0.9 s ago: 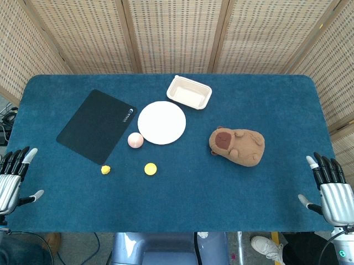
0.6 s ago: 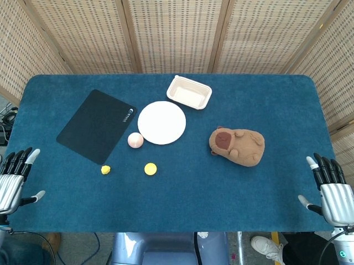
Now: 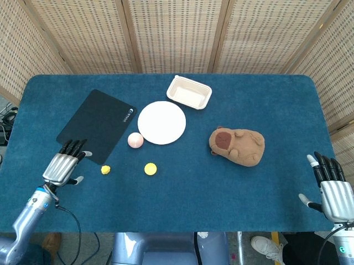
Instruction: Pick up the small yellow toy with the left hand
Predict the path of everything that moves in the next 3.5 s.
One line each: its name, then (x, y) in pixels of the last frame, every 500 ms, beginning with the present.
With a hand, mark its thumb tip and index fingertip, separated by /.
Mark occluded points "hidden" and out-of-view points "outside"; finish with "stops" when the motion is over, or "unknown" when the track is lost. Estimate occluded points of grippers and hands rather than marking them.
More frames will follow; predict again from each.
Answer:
small yellow toy: (106, 169) (106, 169) (106, 169) (107, 166) (130, 163) (150, 171) stops
left robot hand: (82, 178)/(91, 154) (96, 176)/(103, 160) (103, 175)/(107, 164) (105, 172)/(109, 161) (127, 169)/(133, 158) (147, 176)/(154, 166) (149, 176)/(164, 156) (131, 166)/(147, 131)
right robot hand: (300, 195)/(308, 156) (300, 194)/(309, 155) (301, 193)/(310, 154) (301, 193)/(310, 154) (303, 192)/(312, 153) stops

